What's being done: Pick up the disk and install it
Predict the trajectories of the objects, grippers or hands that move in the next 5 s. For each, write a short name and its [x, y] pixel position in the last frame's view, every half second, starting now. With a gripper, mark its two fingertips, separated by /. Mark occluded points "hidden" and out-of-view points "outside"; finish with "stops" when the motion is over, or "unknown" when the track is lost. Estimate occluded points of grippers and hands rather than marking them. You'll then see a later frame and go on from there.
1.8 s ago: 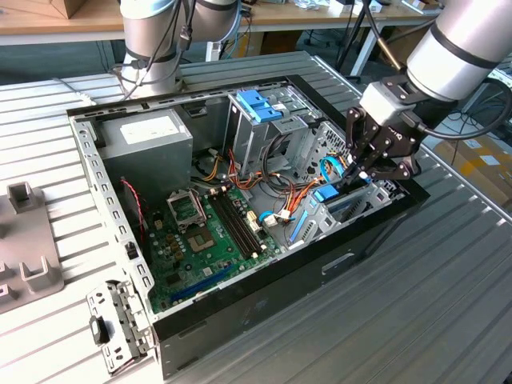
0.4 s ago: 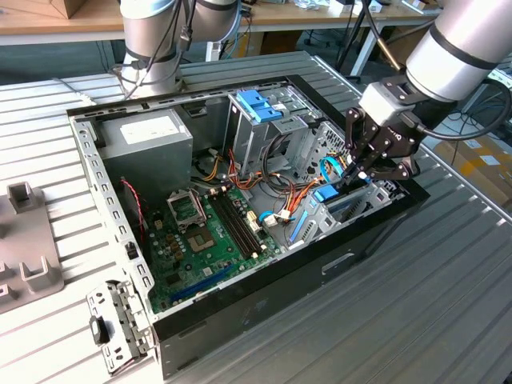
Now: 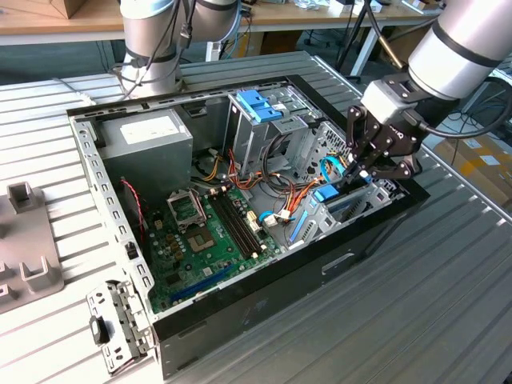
gripper: [354, 173]/[356, 176] [353, 172]/[355, 175] [352, 171]/[354, 174] [350, 174]/[353, 177] [350, 174]/[353, 177] [350, 174]/[352, 178] [347, 171]/[355, 181] [347, 169]/[357, 182] [349, 165]/[359, 178] [351, 161]/[361, 174] [351, 161]/[361, 173]

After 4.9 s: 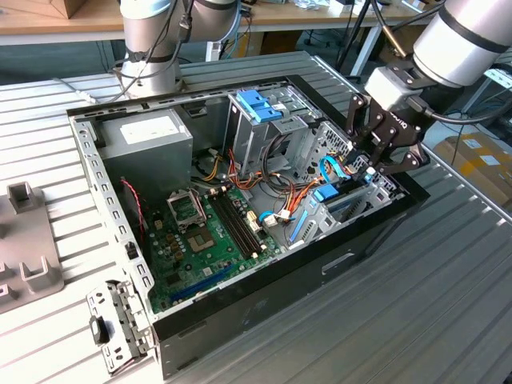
gripper: [351, 160]/[361, 173] [354, 167]/[355, 169] [353, 171]/[353, 172] [352, 173]/[352, 174] [352, 175]/[353, 175] [353, 174]/[354, 174] [356, 170]/[357, 171] [359, 167]/[360, 168] [362, 164]/[363, 165] [365, 162]/[365, 162] [368, 159]/[369, 160]

